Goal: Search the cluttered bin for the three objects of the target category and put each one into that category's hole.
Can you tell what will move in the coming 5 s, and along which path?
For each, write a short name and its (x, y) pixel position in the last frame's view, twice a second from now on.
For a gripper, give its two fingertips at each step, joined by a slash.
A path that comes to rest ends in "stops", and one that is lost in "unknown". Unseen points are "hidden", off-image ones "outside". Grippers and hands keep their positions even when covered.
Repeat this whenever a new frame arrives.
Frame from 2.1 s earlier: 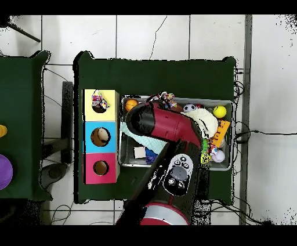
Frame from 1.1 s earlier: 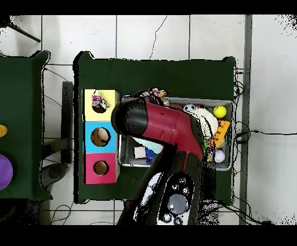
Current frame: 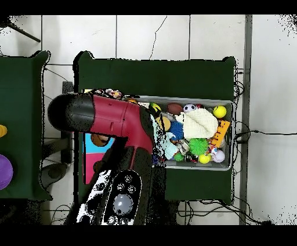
multicoloured patterned cloth: (110, 98) (98, 98) (95, 101) (95, 105) (97, 106) (98, 104) stops
gripper: (111, 102)/(111, 102) (100, 101)/(100, 101) (98, 106)/(98, 106) (99, 112)/(99, 112) (100, 110)/(100, 110) (102, 99)/(102, 99) stops

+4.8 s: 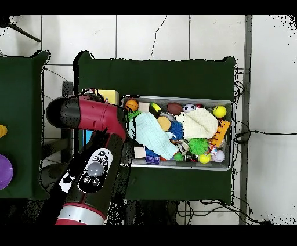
gripper: (104, 98)/(104, 98) (105, 99)/(105, 99) (107, 100)/(107, 100) (112, 98)/(114, 101) (115, 97)/(119, 105) (116, 101)/(120, 109) (116, 104)/(121, 112) (116, 105)/(121, 113) (120, 98)/(125, 107) (122, 93)/(128, 103) (121, 91)/(125, 96)

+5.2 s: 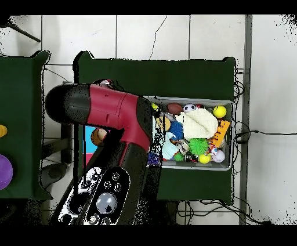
gripper: (121, 93)/(121, 93) (104, 94)/(104, 94) (92, 100)/(92, 100) (98, 104)/(98, 104) (103, 102)/(103, 102) (105, 103)/(105, 103) (105, 106)/(105, 106) (105, 101)/(105, 101) (104, 101)/(104, 101) (104, 101)/(104, 101) (105, 104)/(105, 104)

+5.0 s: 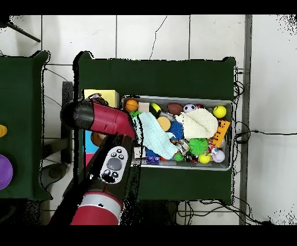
gripper: (105, 104)/(105, 104) (105, 102)/(105, 102) (109, 93)/(109, 93) (134, 93)/(134, 93) (151, 98)/(151, 98) (167, 109)/(167, 109) (185, 114)/(185, 114) (191, 121)/(191, 121) (198, 125)/(201, 130) (199, 127)/(205, 136) (199, 126)/(205, 135)

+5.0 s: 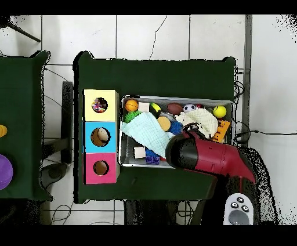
gripper: (199, 127)/(205, 135) (197, 126)/(203, 134) (197, 128)/(203, 135) (202, 130)/(207, 138) (212, 134)/(218, 142) (222, 138)/(227, 146) (211, 137)/(216, 144) (200, 142)/(205, 149) (199, 141)/(204, 149) (201, 141)/(206, 148) (206, 139)/(211, 147)

